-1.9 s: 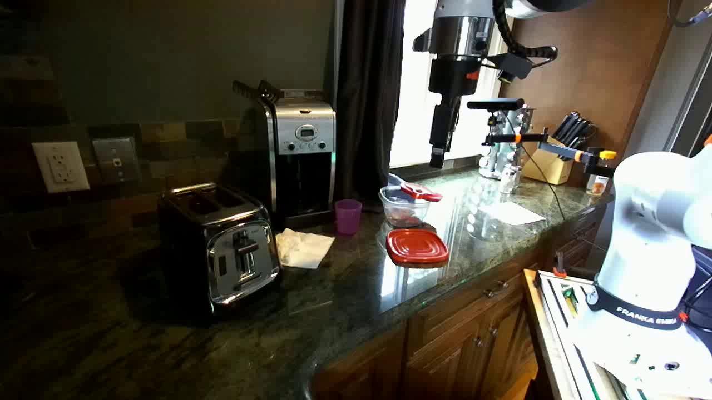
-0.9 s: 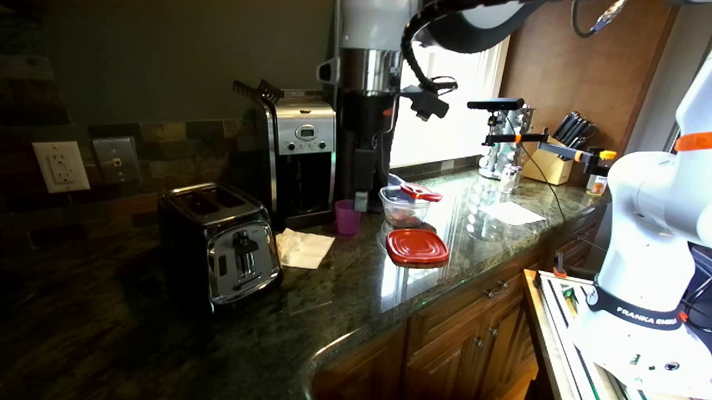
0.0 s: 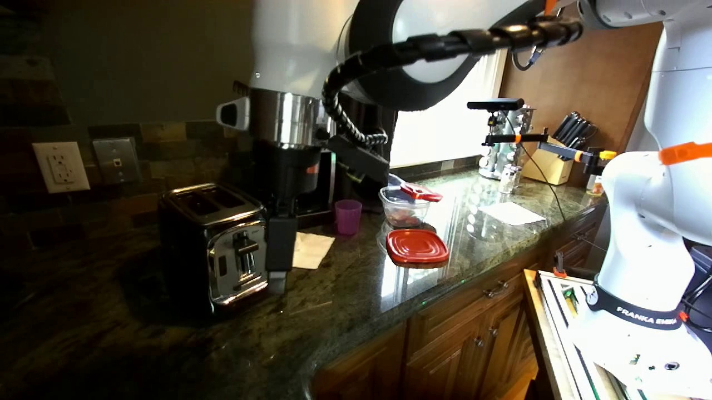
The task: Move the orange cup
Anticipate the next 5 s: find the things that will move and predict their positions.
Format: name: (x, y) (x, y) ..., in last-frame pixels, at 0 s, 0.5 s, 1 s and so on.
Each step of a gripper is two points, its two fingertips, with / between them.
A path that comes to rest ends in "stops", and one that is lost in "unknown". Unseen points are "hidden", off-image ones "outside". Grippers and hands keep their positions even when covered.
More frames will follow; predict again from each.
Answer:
orange plastic cup: hidden hidden hidden hidden hidden hidden hidden hidden hidden (109, 380) (95, 279)
gripper: (279, 251)/(279, 288) (188, 383)/outside outside outside outside outside outside outside outside (131, 359)/(130, 362) (121, 196)/(118, 197)

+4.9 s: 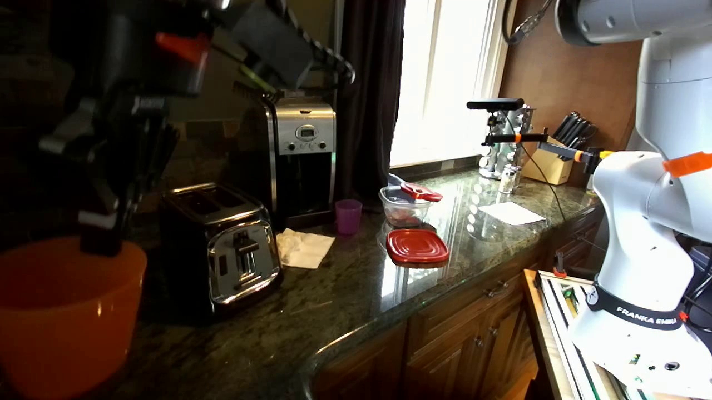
orange plastic cup: (67, 314) (172, 182) (235, 99) (295, 20) (343, 83) (376, 144) (382, 151) (380, 162) (376, 174) (367, 182) (357, 189)
gripper: (110, 245)/(107, 247) (215, 123)/(212, 123) (235, 57)/(233, 57) outside (368, 74)/(367, 73) (396, 135)/(395, 134) (404, 142)/(402, 141) (407, 153)/(406, 152) (391, 166)/(390, 166) (377, 165)/(376, 165) (370, 181)/(369, 181)

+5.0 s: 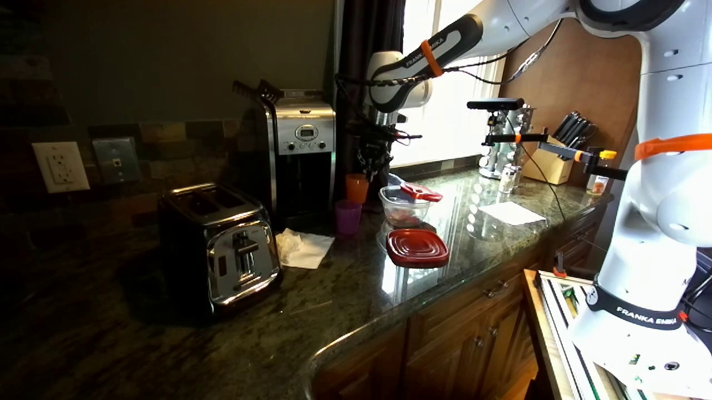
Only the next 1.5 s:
orange plastic cup: (357, 189) (362, 201) (365, 210) (365, 210)
gripper: (370, 181)/(369, 181) (376, 194)/(374, 194) (381, 203)/(371, 202) (393, 180)/(366, 176)

